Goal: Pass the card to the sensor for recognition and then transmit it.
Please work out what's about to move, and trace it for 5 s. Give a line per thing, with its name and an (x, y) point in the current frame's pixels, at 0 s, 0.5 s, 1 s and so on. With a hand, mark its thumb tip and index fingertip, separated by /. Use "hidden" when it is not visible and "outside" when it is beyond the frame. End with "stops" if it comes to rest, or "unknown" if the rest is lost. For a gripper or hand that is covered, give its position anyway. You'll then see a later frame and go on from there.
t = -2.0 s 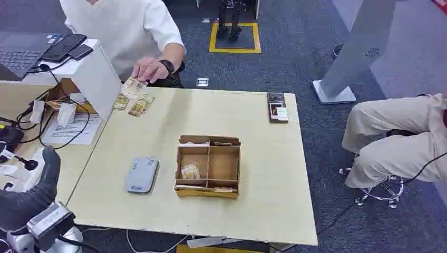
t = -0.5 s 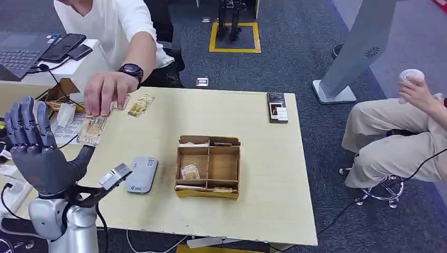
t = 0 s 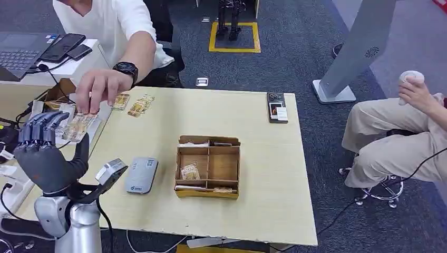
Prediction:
yellow printed card: (79, 127) (76, 130) (74, 130) (68, 132) (74, 140) (88, 149) (101, 160) (105, 171) (97, 179) (96, 185) (102, 188)
robot hand: (85, 135)/(67, 114) (79, 133)/(72, 123) (76, 132)/(72, 125) (68, 136)/(65, 130) (75, 144)/(72, 139) (88, 153)/(86, 148) (100, 165)/(99, 159) (105, 176)/(104, 170) (97, 183)/(95, 178) (96, 188)/(94, 183) (101, 191)/(100, 186)
human hand with watch on the right: (83, 108)/(80, 113) (94, 97)/(90, 100) (143, 104)/(141, 112) (116, 51)/(112, 45) (86, 36)/(80, 36) (79, 35)/(72, 34) stops
operator's hand: (418, 80)/(405, 78) (420, 81)/(408, 80) (425, 95)/(412, 94) (422, 108)/(408, 109) (417, 118)/(403, 120) (412, 125)/(398, 127) (410, 137)/(397, 139) (409, 144)/(395, 147) (409, 149)/(395, 153) (409, 148)/(395, 152) (406, 139)/(392, 142)

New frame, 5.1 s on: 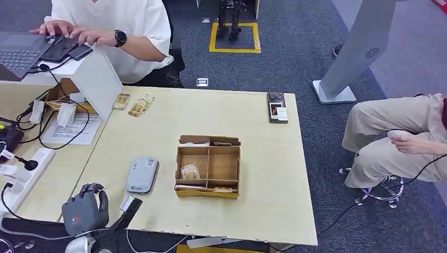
yellow printed card: (103, 189) (115, 182) (126, 182) (130, 184) (132, 188) (133, 192) (135, 191) (136, 192) (136, 192) (136, 193) (131, 191)
grey card reader: (142, 175) (142, 175) (142, 175) (142, 175) (148, 170) (156, 165) (159, 164) (157, 170) (157, 173) (158, 176) (153, 178)
robot hand: (102, 192)/(101, 187) (113, 185)/(112, 180) (123, 184)/(122, 179) (126, 188)/(126, 183) (128, 192)/(127, 187) (130, 196)/(129, 191) (131, 197)/(130, 192) (132, 197)/(131, 192) (133, 198)/(131, 193) (133, 199)/(132, 194) (129, 198)/(126, 193)
human hand with watch on the right: (77, 35)/(70, 36) (78, 36)/(73, 38) (80, 37)/(75, 40) (79, 38)/(74, 41) (79, 36)/(72, 37) (91, 52)/(86, 53) (140, 125)/(149, 136) (142, 147)/(154, 156) (142, 149)/(154, 158) (141, 152)/(154, 161) (140, 153)/(151, 162)
human hand on the left: (74, 31)/(66, 36) (74, 31)/(66, 34) (75, 31)/(65, 36) (75, 31)/(63, 36) (74, 31)/(61, 38) (77, 31)/(65, 39) (93, 29)/(87, 34) outside outside outside outside
operator's hand: (405, 137)/(391, 140) (404, 133)/(390, 136) (402, 136)/(388, 140) (402, 139)/(388, 143) (402, 140)/(388, 144) (402, 141)/(388, 145) (403, 141)/(389, 145) (405, 140)/(391, 144) (406, 135)/(391, 140) (406, 130)/(392, 136) (412, 120)/(398, 126)

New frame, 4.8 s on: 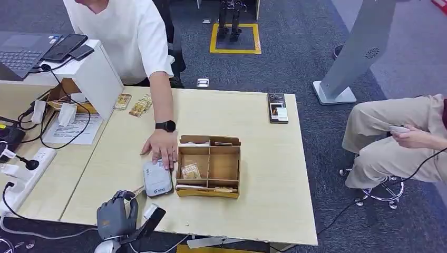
yellow printed card: (135, 193) (124, 189) (127, 178) (133, 172) (135, 167) (135, 161) (140, 145) (138, 111) (139, 107) (141, 105) (143, 103)
grey card reader: (158, 178) (146, 178) (143, 180) stops
robot hand: (133, 200)/(132, 194) (122, 195)/(117, 191) (127, 184)/(121, 179) (133, 178)/(127, 173) (135, 173)/(129, 169) (136, 168)/(130, 164) (142, 150)/(135, 147) (157, 149)/(117, 130) (171, 157)/(134, 133) (165, 169)/(122, 140) (169, 183)/(126, 149)
human hand with watch on the right: (141, 154)/(154, 163) (139, 151)/(146, 162) (139, 147)/(150, 161) (137, 146)/(145, 156) (139, 149)/(144, 157) (141, 153)/(145, 161) (147, 138)/(148, 144) (140, 103)/(143, 110) (139, 98)/(141, 104) (135, 95)/(131, 108) (138, 97)/(135, 106)
operator's hand: (407, 126)/(393, 133) (420, 110)/(406, 114) (427, 99)/(410, 105) (421, 93)/(405, 98) (414, 83)/(398, 89) (408, 73)/(392, 79) (415, 68)/(395, 73) (437, 70)/(415, 75) (446, 75)/(440, 81) outside outside

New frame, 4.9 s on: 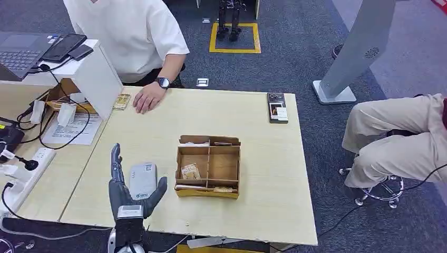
robot hand: (164, 178)/(117, 145) (189, 201)/(159, 168) (197, 203)/(191, 182) (212, 207)/(213, 183) (225, 214)/(232, 187) (228, 212)/(242, 183) (225, 206)/(236, 174) (224, 203)/(233, 170) (225, 205)/(234, 172) (225, 207)/(235, 177) (221, 205)/(228, 177)
human hand with watch on the right: (137, 96)/(133, 106) (141, 98)/(141, 105) (133, 98)/(133, 106) (133, 98)/(133, 106) (134, 99)/(133, 107) (151, 99)/(152, 108) stops
operator's hand: outside outside outside outside (446, 87)/(442, 96) (446, 82)/(440, 88) (444, 84)/(437, 89) (443, 87)/(433, 91) (442, 90)/(430, 94) (438, 93)/(425, 97) (434, 94)/(421, 97)

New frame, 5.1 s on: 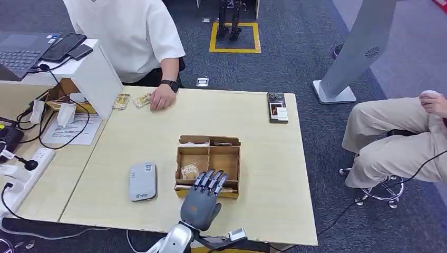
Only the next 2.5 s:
divided cardboard box: (208, 167) (207, 173) (206, 176) stops
yellow printed card: (223, 190) (224, 194) (225, 194) (220, 191) (213, 187) (205, 183)
robot hand: (220, 205)/(226, 176) (220, 200)/(222, 186) (220, 196)/(222, 189) (215, 193)/(216, 186) (207, 189)/(205, 182) (198, 186)/(193, 178)
operator's hand: (434, 94)/(420, 97) (438, 93)/(424, 97) (440, 93)/(426, 97) (440, 91)/(426, 95) (441, 87)/(425, 91) (441, 83)/(424, 87)

